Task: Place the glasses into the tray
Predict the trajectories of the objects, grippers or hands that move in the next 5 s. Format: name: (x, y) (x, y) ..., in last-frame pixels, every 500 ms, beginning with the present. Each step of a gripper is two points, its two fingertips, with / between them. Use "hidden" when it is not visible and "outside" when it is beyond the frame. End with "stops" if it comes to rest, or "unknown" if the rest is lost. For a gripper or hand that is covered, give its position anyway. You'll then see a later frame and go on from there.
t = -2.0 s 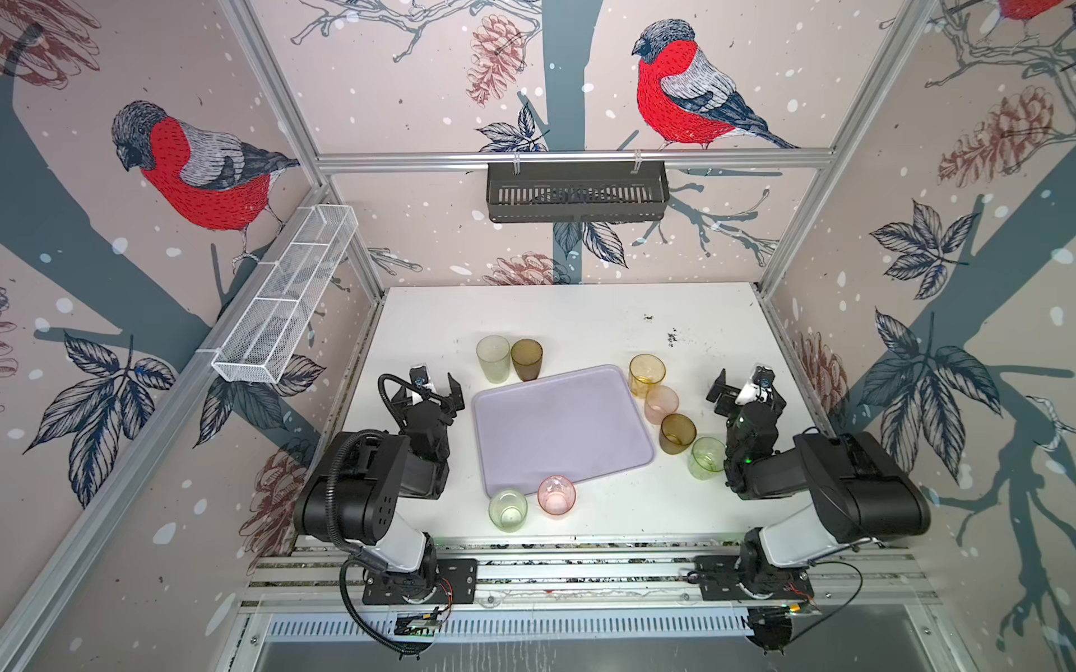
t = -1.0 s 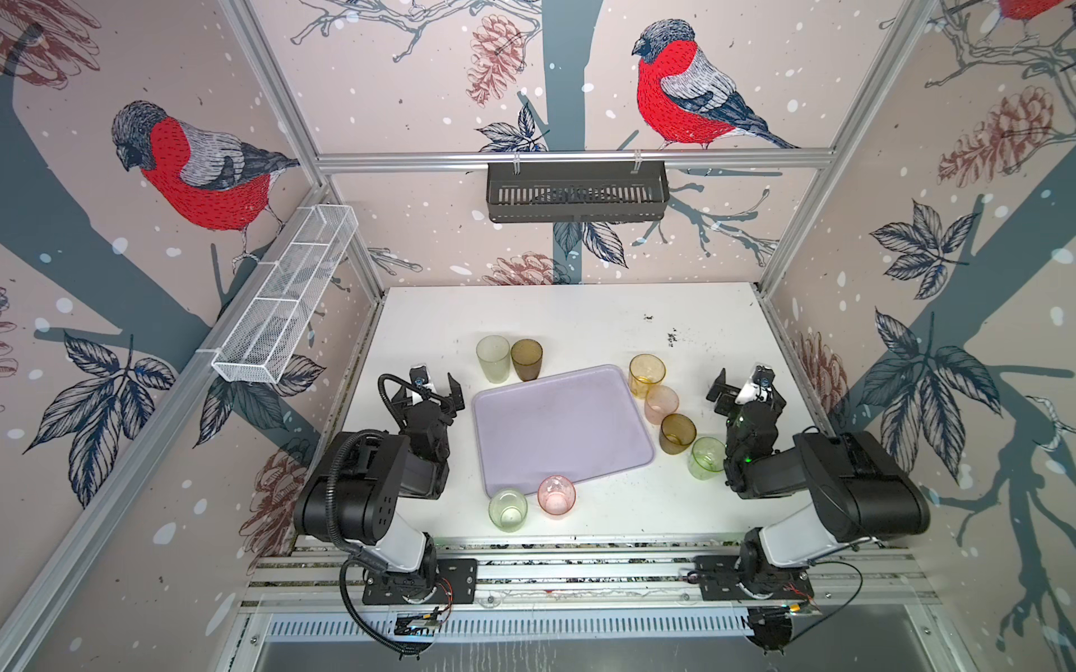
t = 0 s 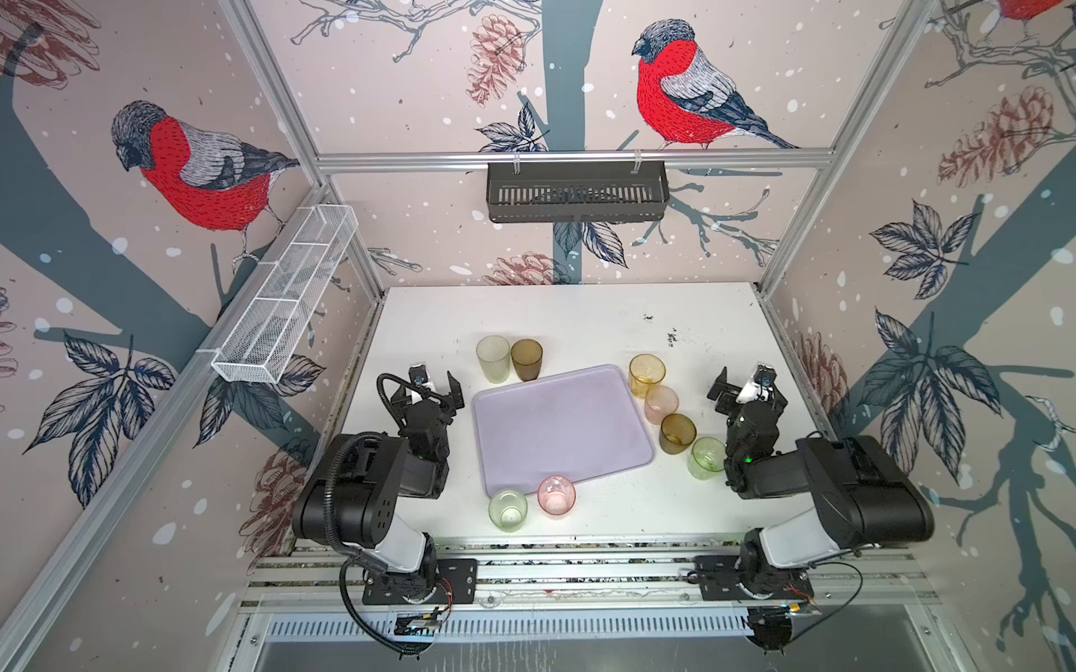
robot's left gripper: (404, 383)/(447, 374) (398, 367)/(441, 356) (397, 373)/(442, 360) (426, 387)/(468, 370) (436, 396)/(480, 378) (451, 432)/(497, 419) (469, 479)/(514, 473) (470, 492)/(511, 487) (469, 503)/(508, 496) (471, 507)/(503, 502) (478, 507)/(501, 504)
robot's right gripper: (725, 370)/(769, 384) (731, 366)/(777, 381) (734, 359)/(783, 373) (755, 350)/(809, 373) (714, 344)/(768, 354) (675, 347)/(724, 341) (645, 366)/(685, 348) (609, 427)/(632, 385) (595, 477)/(605, 423) (585, 478)/(597, 424) (586, 474)/(598, 421)

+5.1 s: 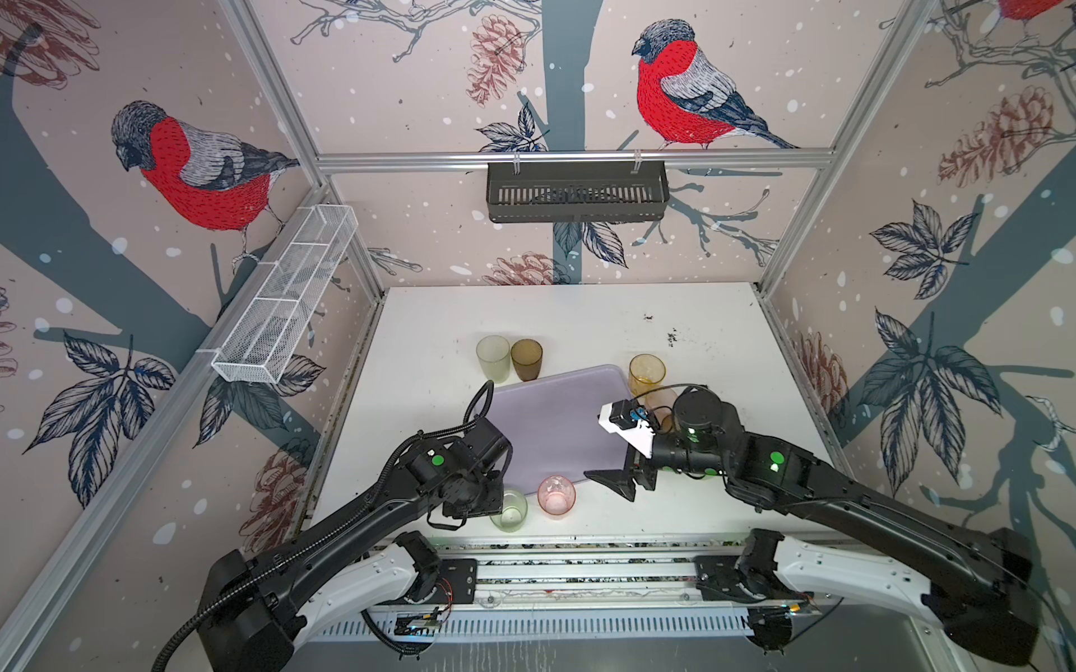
short pale green glass: (508, 509) (508, 509) (508, 509) (508, 508) (508, 507) (506, 490) (501, 453) (504, 434) (506, 417) (503, 411) (498, 407)
robot's left gripper: (479, 506)/(501, 504) (483, 506)/(499, 504) (486, 506)/(496, 505) (488, 506)/(494, 505) (490, 507)/(493, 506) (490, 499)/(493, 499) (480, 456)/(483, 455) (486, 434)/(489, 433) (490, 416)/(492, 415) (486, 410)/(488, 410) (482, 407)/(484, 406)
robot's right gripper: (586, 473)/(599, 420) (588, 468)/(603, 416) (589, 465)/(604, 413) (588, 462)/(604, 411) (590, 461)/(606, 409) (591, 457)/(608, 406) (595, 430)/(618, 386) (595, 418)/(621, 380) (590, 409)/(620, 376) (592, 401)/(624, 369) (592, 400)/(625, 369)

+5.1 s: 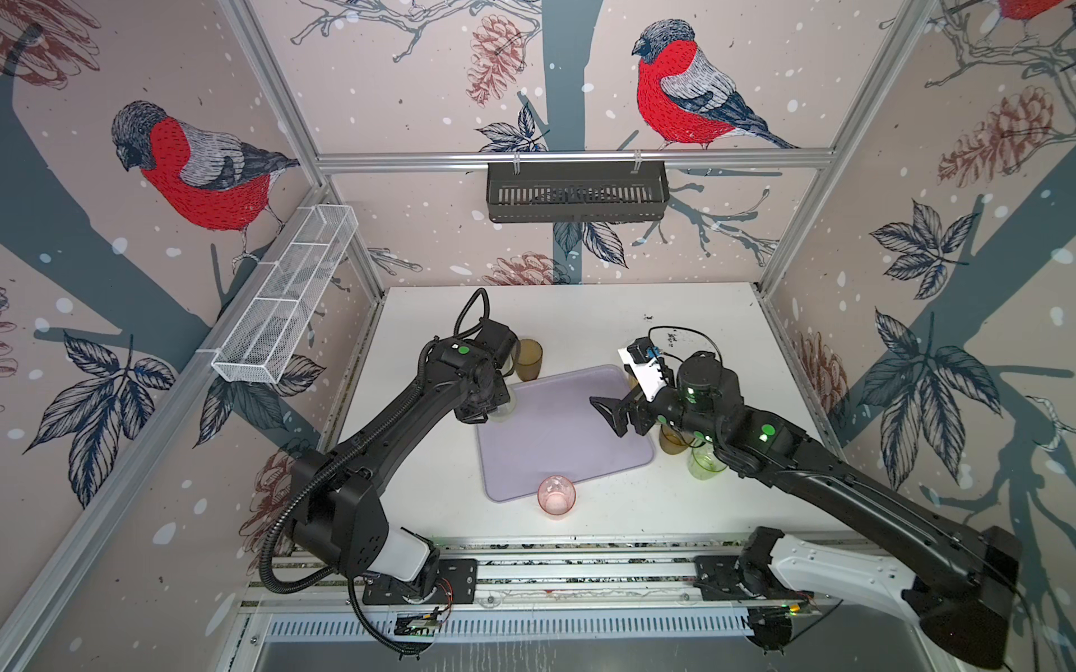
robot's left gripper: (482, 407)/(484, 406) (479, 402)/(481, 401) (478, 402)/(480, 402) (477, 405)/(479, 404) (477, 404)/(479, 404) (476, 407)/(478, 407) (476, 407)/(478, 407) (475, 408)/(479, 407) (473, 409)/(480, 407) (466, 407)/(482, 401) (458, 404)/(482, 395)

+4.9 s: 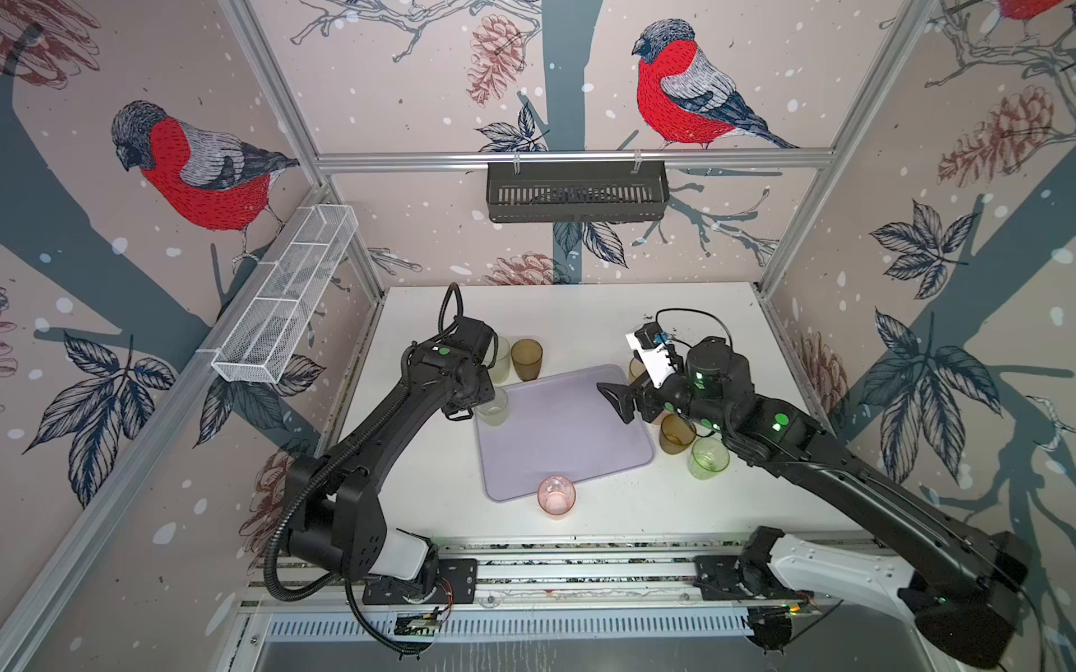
robot's left gripper: (459, 403)/(482, 394) (455, 411)/(489, 398) (448, 428)/(491, 410) (463, 425)/(503, 412) (476, 436)/(513, 428) (477, 435)/(514, 433) (488, 435)/(525, 436) (509, 437)/(545, 442) (524, 438)/(560, 446) (535, 433)/(570, 444) (534, 435)/(568, 446)
robot's right gripper: (599, 385)/(633, 355) (604, 382)/(641, 354) (610, 384)/(649, 359) (608, 373)/(651, 356) (607, 374)/(652, 370) (619, 396)/(664, 395) (651, 419)/(696, 420) (667, 444)/(706, 448) (699, 429)/(735, 442) (722, 434)/(754, 452) (718, 441)/(745, 457)

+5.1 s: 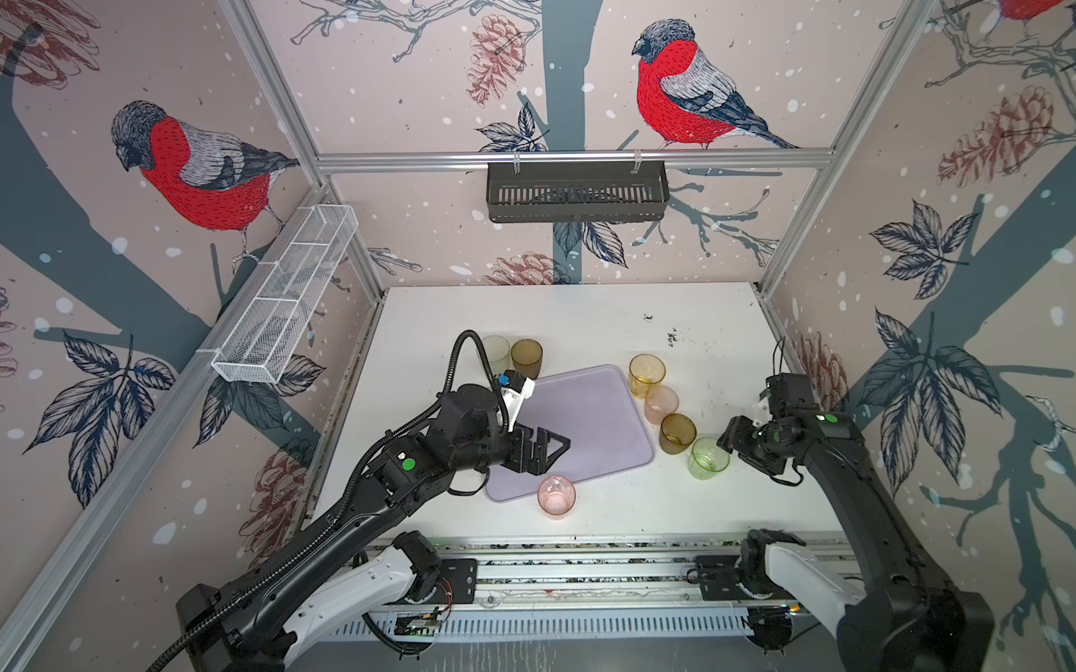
bright green glass: (708, 457) (708, 457) (707, 457) (707, 457) (706, 457) (706, 457) (706, 455) (708, 450) (713, 444) (722, 433) (717, 419)
robot's left gripper: (535, 433)/(569, 444) (534, 428)/(568, 440) (534, 424)/(568, 437) (530, 426)/(565, 439) (526, 427)/(561, 439) (524, 426)/(558, 437) (520, 425)/(555, 436) (517, 428)/(551, 438) stops
robot's right gripper: (718, 443)/(743, 458) (717, 449)/(737, 460) (718, 453)/(734, 460) (718, 456)/(728, 461) (719, 457)/(726, 460) (722, 458)/(726, 460) (723, 458)/(726, 459) (723, 457)/(725, 458) (732, 450)/(734, 451) (746, 441)/(748, 442) (742, 425)/(744, 425)

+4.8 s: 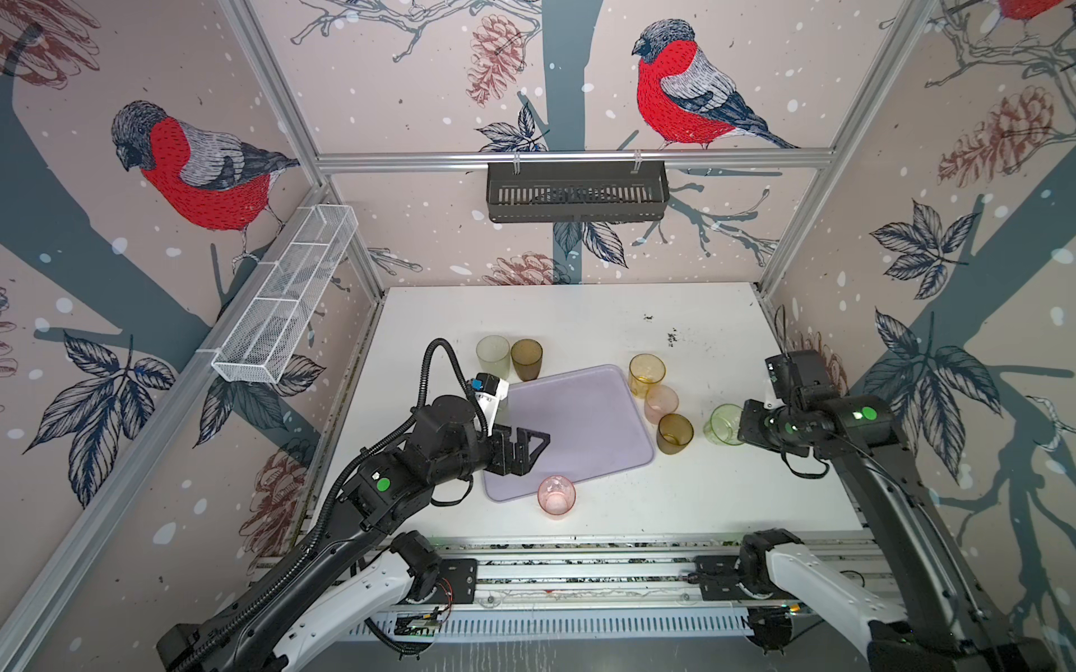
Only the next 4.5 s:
bright green glass: (725, 425) (698, 405) (648, 384) (605, 374) (567, 372) (548, 379) (537, 388) (532, 391) stops
robot's left gripper: (512, 431)/(548, 438) (504, 426)/(543, 430) (487, 425)/(528, 423) (472, 419)/(515, 414) (463, 425)/(506, 416) (453, 437)/(497, 425) (448, 453)/(491, 437) (447, 461)/(488, 442) stops
robot's right gripper: (748, 430)/(750, 431) (719, 407)/(721, 407) (666, 381)/(668, 381) (616, 365)/(617, 364) (579, 361)/(581, 360) (557, 368)/(558, 367) (547, 378)/(549, 377) (543, 382)/(544, 381) stops

